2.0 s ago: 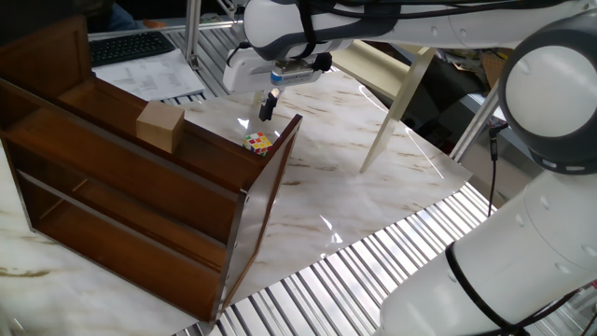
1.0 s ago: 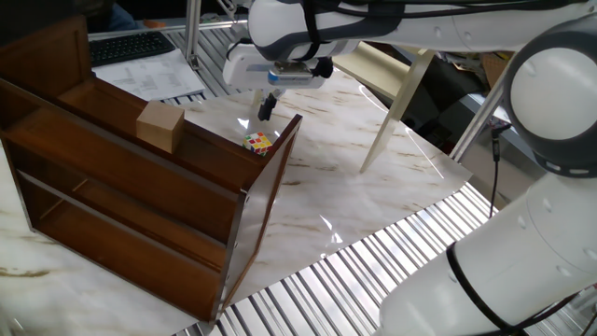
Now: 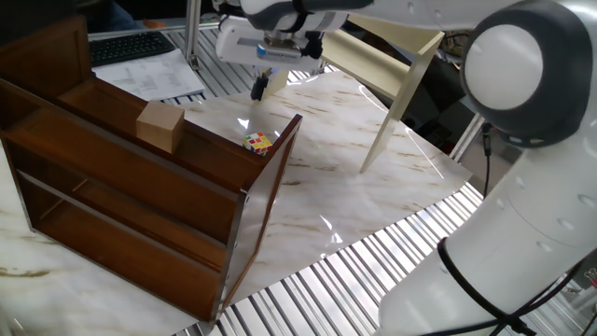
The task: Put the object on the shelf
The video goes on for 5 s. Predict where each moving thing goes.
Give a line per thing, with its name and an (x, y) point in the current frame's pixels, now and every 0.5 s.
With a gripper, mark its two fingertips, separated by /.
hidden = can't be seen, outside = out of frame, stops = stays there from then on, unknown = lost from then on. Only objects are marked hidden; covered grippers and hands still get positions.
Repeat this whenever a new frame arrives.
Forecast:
gripper: (256, 99)/(256, 99) (254, 93)/(254, 93) (254, 91)/(254, 91) (255, 91)/(255, 91) (255, 91)/(255, 91) (256, 92)/(256, 92) (258, 94)/(258, 94) (260, 96)/(260, 96) (253, 107)/(253, 107) (249, 113)/(249, 113) (249, 116)/(249, 116)

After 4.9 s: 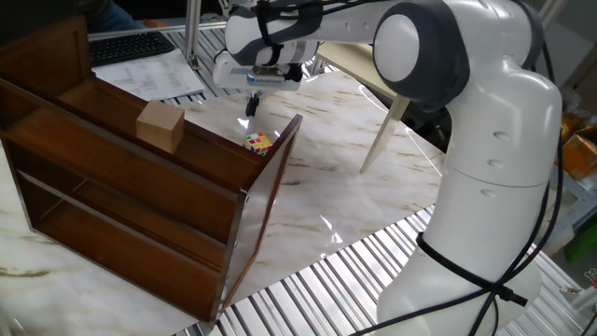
gripper: (249, 116)/(249, 116) (251, 120)/(251, 120) (252, 126)/(252, 126) (253, 131)/(253, 131) (253, 131)/(253, 131) (253, 131)/(253, 131) (268, 130)/(239, 134) (268, 133)/(240, 139) (268, 135)/(241, 141) (267, 137)/(241, 143) (266, 141)/(240, 146)

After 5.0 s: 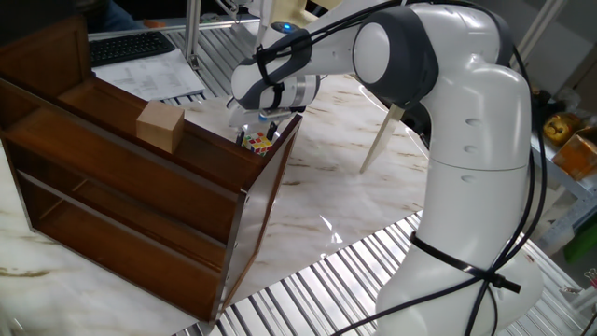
Rubik's cube: (257, 147) (257, 147) (258, 147) (258, 146) (257, 139) (257, 133) (253, 126) (249, 121) (243, 110) (239, 102) (234, 96)
gripper: (266, 140)/(240, 146) (266, 141)/(239, 147) (266, 141)/(239, 147) (261, 142)/(245, 145) (263, 133)/(246, 136) (264, 127)/(246, 128) (260, 123)/(241, 121) (258, 115)/(238, 113) (253, 106)/(232, 103) (250, 104)/(229, 100) (242, 83)/(220, 78)

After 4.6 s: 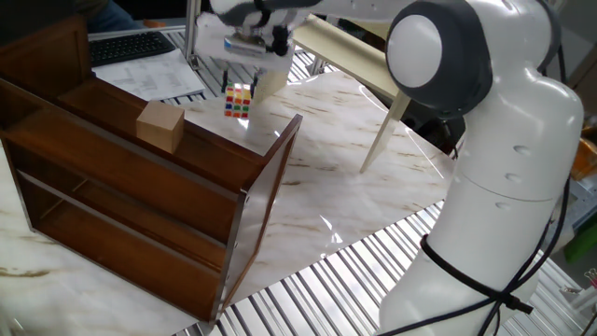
Rubik's cube: (238, 101) (234, 95) (229, 89) (229, 87) (225, 83) (220, 77) (214, 74) (205, 73) (197, 72) (191, 72) (187, 71)
gripper: (249, 101)/(228, 97) (242, 83)/(220, 78) (240, 84)/(218, 79) (240, 82)/(218, 77) (240, 83)/(218, 77) (238, 72)/(216, 66) (230, 71)/(206, 64) (219, 69)/(195, 62) (216, 69)/(191, 61) (210, 67)/(183, 59) (204, 66)/(177, 57)

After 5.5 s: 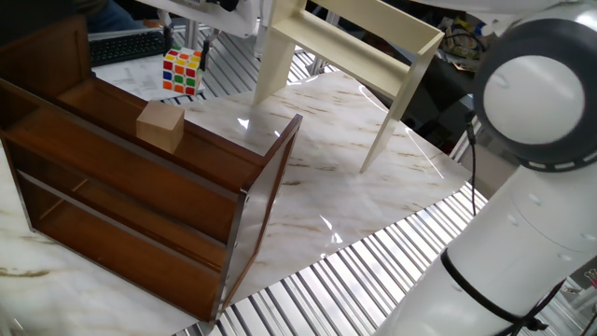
Rubik's cube: (183, 72) (179, 73) (176, 81) (177, 84) (179, 85) (175, 86) (166, 91) (162, 95) stops
gripper: (201, 67)/(173, 57) (198, 69)/(170, 58) (197, 78)/(168, 67) (197, 81)/(169, 69) (199, 81)/(170, 70) (198, 81)/(169, 70) (188, 88)/(158, 76) (184, 92)/(154, 80) stops

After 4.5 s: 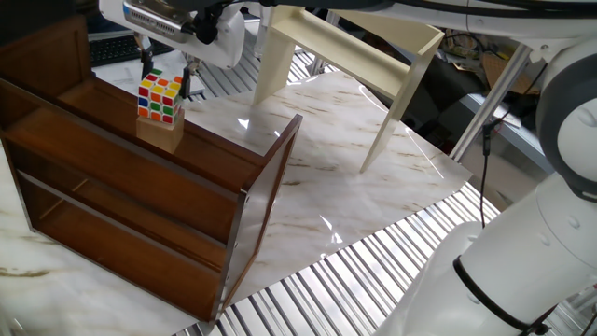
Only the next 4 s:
gripper: (182, 93)/(152, 81) (182, 93)/(152, 81) (193, 95)/(144, 75) (200, 83)/(148, 65) (216, 52)/(162, 39) (236, 38)/(186, 31) (252, 35)/(207, 33) (260, 36)/(221, 38) (264, 38)/(229, 43)

